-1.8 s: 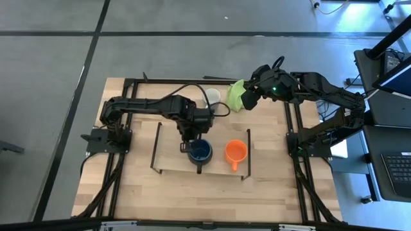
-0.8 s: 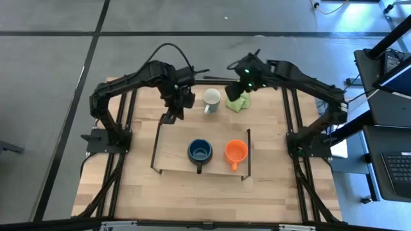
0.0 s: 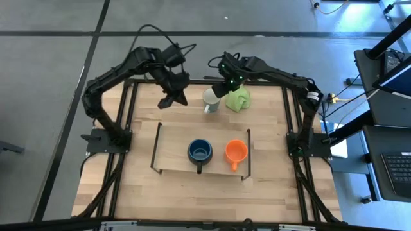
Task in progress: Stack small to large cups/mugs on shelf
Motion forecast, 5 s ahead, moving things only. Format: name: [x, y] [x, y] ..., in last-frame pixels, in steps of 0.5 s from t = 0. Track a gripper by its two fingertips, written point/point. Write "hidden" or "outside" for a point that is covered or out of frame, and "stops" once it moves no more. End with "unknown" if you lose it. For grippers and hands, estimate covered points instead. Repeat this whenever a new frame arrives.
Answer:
white mug: [211, 100] [211, 100] [211, 100] [210, 101] [206, 103] [201, 105] [196, 107] stops
robot's left gripper: [187, 105]/[187, 105] [166, 107]/[166, 107] [147, 112]/[147, 112] [143, 114]/[143, 114] [143, 113]/[143, 113] [143, 113]/[143, 114] [149, 114]/[149, 114] [174, 110]/[174, 111] [186, 102]/[186, 103] [188, 100]/[186, 105] [191, 106]/[188, 111]
robot's right gripper: [220, 94]/[224, 92] [219, 90]/[223, 88] [217, 95]/[221, 93] [215, 98]/[220, 97] [210, 99]/[213, 98] [200, 100]/[203, 99] [197, 94]/[199, 93] [194, 74]/[197, 70] [196, 77]/[200, 72] [196, 81]/[198, 76] [208, 44]/[211, 37]

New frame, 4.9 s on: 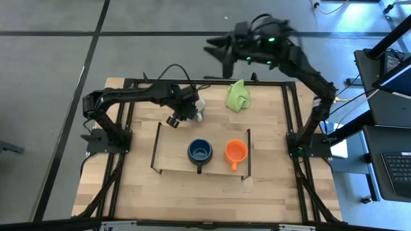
robot's left gripper: [190, 110]/[187, 115] [190, 100]/[187, 105] [190, 94]/[188, 99] [192, 94]/[190, 100] [185, 109]/[181, 113] [189, 101]/[184, 105] [190, 106]/[186, 109] stops
robot's right gripper: [203, 49]/[206, 42] [213, 45]/[216, 39] [214, 43]/[218, 37] [214, 44]/[218, 38] [216, 46]/[220, 41] stops

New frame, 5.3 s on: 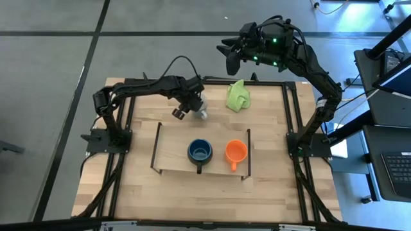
white mug: [198, 107] [198, 106] [197, 106] [196, 105] [195, 105] [184, 109] [174, 113] [167, 124] [164, 140] [163, 149] [164, 155]
robot's left gripper: [195, 104]/[192, 108] [195, 104]/[192, 108] [189, 107]/[186, 112] [191, 106]/[189, 110] [190, 106]/[189, 107] [181, 96]/[180, 97] [161, 100]/[160, 101] [155, 131]/[155, 132] [150, 145]/[149, 145] [152, 146]/[152, 146] [152, 152]/[151, 152]
robot's right gripper: [217, 47]/[222, 42] [217, 47]/[222, 42] [217, 48]/[222, 43] [217, 49]/[222, 43] [217, 49]/[222, 43] [219, 47]/[224, 42] [219, 46]/[224, 41] [219, 46]/[224, 42] [217, 51]/[223, 47] [206, 66]/[211, 62] [199, 78]/[204, 74]

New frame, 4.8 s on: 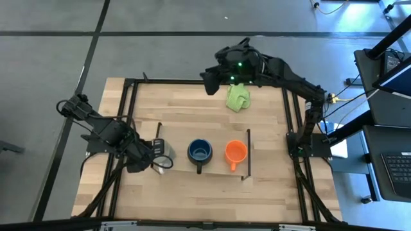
white mug: [163, 155] [164, 155] [166, 156] [167, 155] [167, 151] [168, 149] stops
robot's left gripper: [151, 153]/[150, 153] [154, 153]/[153, 153] [155, 152]/[154, 152] [157, 151]/[155, 151] [158, 150]/[156, 150] [160, 148]/[156, 149] [161, 140]/[156, 141] [158, 128]/[155, 132] [145, 124]/[144, 129] [147, 140]/[148, 145] [152, 141]/[153, 146]
robot's right gripper: [200, 75]/[205, 71] [198, 80]/[203, 76] [198, 80]/[203, 76] [198, 80]/[203, 76] [199, 81]/[204, 77] [199, 81]/[204, 77] [199, 81]/[204, 77] [192, 101]/[194, 98] [187, 120]/[187, 120] [183, 129]/[183, 129] [179, 130]/[179, 130]

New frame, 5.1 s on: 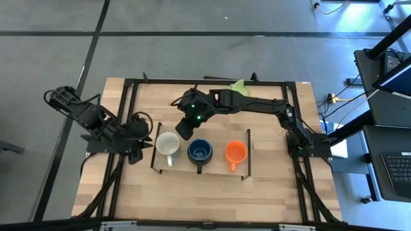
robot's right gripper: [179, 130]/[179, 130] [178, 133]/[178, 133] [178, 136]/[178, 136] [179, 138]/[179, 138] [178, 137]/[178, 137] [178, 134]/[178, 134] [182, 134]/[182, 134] [184, 141]/[184, 141] [183, 143]/[183, 143] [181, 143]/[181, 143] [180, 135]/[180, 135]

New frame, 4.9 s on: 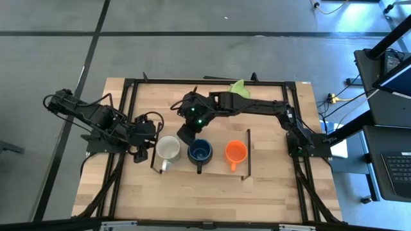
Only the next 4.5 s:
robot's left gripper: [157, 142]/[157, 146] [153, 139]/[153, 144] [152, 127]/[151, 132] [130, 106]/[128, 111] [129, 112]/[127, 116] [144, 133]/[142, 137] [153, 135]/[152, 139] [153, 135]/[151, 139] [116, 161]/[110, 163] [123, 175]/[117, 177]
robot's right gripper: [180, 138]/[180, 138] [180, 127]/[180, 127] [179, 105]/[179, 105] [230, 91]/[230, 91] [242, 111]/[242, 111] [263, 116]/[262, 116] [283, 119]/[283, 118] [286, 120]/[286, 120] [285, 120]/[285, 120] [281, 132]/[281, 132]

